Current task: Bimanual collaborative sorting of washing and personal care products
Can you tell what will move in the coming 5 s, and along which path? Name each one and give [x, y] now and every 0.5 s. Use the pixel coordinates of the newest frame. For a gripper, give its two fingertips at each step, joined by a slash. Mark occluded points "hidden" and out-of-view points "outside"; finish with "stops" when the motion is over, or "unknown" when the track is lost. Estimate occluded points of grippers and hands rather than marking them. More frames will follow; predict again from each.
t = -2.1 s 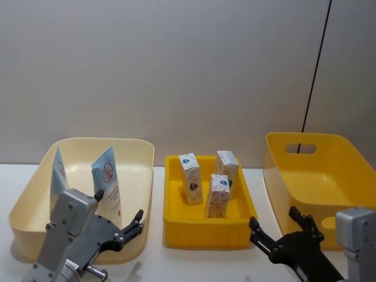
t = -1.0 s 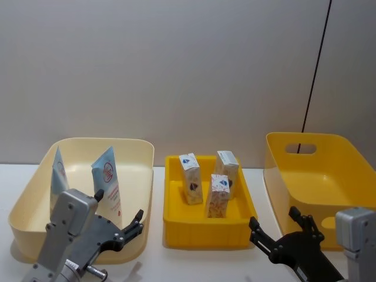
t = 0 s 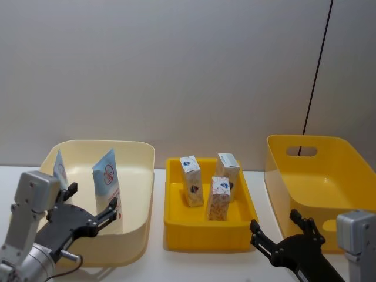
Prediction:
blue and white facial cleanser tube: [108, 192] [108, 192] [108, 192] [108, 192] [110, 191] [117, 179] [124, 168] [135, 160] [152, 159] [168, 158] [174, 158]
robot's left gripper: [75, 183]/[113, 198] [76, 180]/[112, 192] [82, 177]/[117, 188] [90, 176]/[124, 186] [101, 176]/[121, 183] [107, 178]/[115, 181] [112, 161]/[120, 163] [128, 135]/[135, 138] [155, 138]/[161, 142] [166, 143]/[173, 147] [170, 143]/[177, 147]
robot's right gripper: [253, 222]/[292, 210] [253, 222]/[292, 210] [253, 222]/[292, 210] [253, 222]/[292, 210] [253, 222]/[292, 210] [253, 222]/[292, 210] [253, 222]/[292, 210] [253, 222]/[292, 210] [253, 222]/[292, 210] [253, 222]/[292, 210] [247, 220]/[285, 207]

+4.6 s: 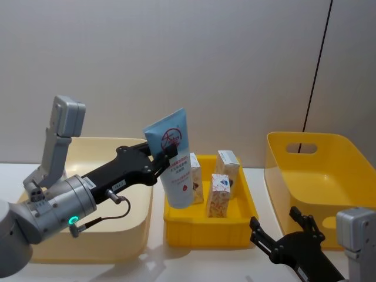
blue and white facial cleanser tube: [173, 158] [174, 158] [176, 159] [176, 159] [177, 161] [177, 161] [177, 161] [177, 162] [208, 153] [262, 139] [328, 126]
robot's left gripper: [168, 143]/[174, 147] [171, 143]/[177, 147] [171, 143]/[178, 147] [172, 143]/[178, 147] [172, 143]/[178, 147] [172, 143]/[178, 147] [172, 143]/[178, 147] [170, 141]/[182, 149] [164, 137]/[189, 153] stops
robot's right gripper: [253, 222]/[292, 210] [240, 218]/[278, 204] [204, 201]/[239, 183] [179, 189]/[213, 169] [167, 187]/[201, 166] [163, 186]/[197, 166] [166, 183]/[191, 168] [168, 182]/[190, 169] [194, 172]/[213, 163] [254, 154]/[272, 147] [318, 140]/[337, 136]

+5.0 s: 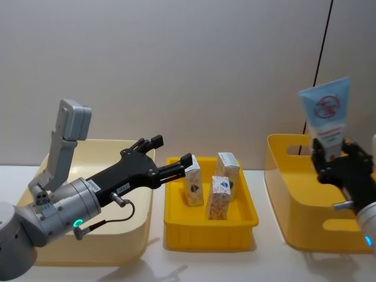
blue and white facial cleanser tube: [328, 126] [358, 139] [361, 150] [352, 159] [314, 197] [310, 197] stops
robot's left gripper: [162, 136]/[190, 154] [162, 136]/[190, 154] [162, 136]/[190, 154] [162, 136]/[190, 154] [162, 136]/[190, 154] [162, 136]/[190, 154] [160, 139]/[189, 158] [144, 159]/[175, 179] [123, 178]/[158, 198] [105, 191]/[142, 211] [102, 192]/[140, 212]
robot's right gripper: [318, 140]/[337, 136] [358, 147]/outside [349, 163]/[369, 160] [338, 166]/[365, 162] [329, 168]/[372, 162] [329, 162]/[372, 157] [331, 137]/[375, 132] [314, 152]/[357, 145] [273, 196]/[313, 186] [253, 222]/[292, 210] [253, 222]/[292, 210]

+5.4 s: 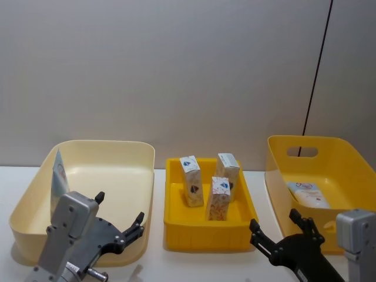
pink and white patterned carton: [218, 199] [218, 199] [218, 199] [218, 199] [218, 199] [218, 199] [217, 199] [214, 198] [216, 184] [248, 158] [288, 129]
robot's right gripper: [253, 221]/[292, 210] [245, 211]/[283, 201] [228, 196]/[264, 187] [209, 189]/[244, 182] [204, 193]/[239, 187] [197, 195]/[232, 189] [198, 192]/[227, 188] [204, 191]/[220, 188] [206, 180]/[222, 177] [222, 147]/[240, 143] [279, 121]/[299, 118]

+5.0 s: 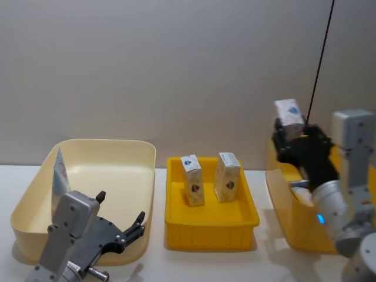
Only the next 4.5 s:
pink and white patterned carton: [288, 129] [323, 146] [334, 164] [334, 178] [329, 191] [324, 203] [322, 209] stops
robot's right gripper: [279, 121]/[299, 118] [319, 139]/[339, 137] [326, 151]/[346, 150] [324, 168]/[343, 167] [315, 175]/[345, 174] [309, 174]/[350, 172] [311, 150]/[354, 148] [302, 155]/[344, 152] [270, 197]/[310, 188] [253, 222]/[292, 210]

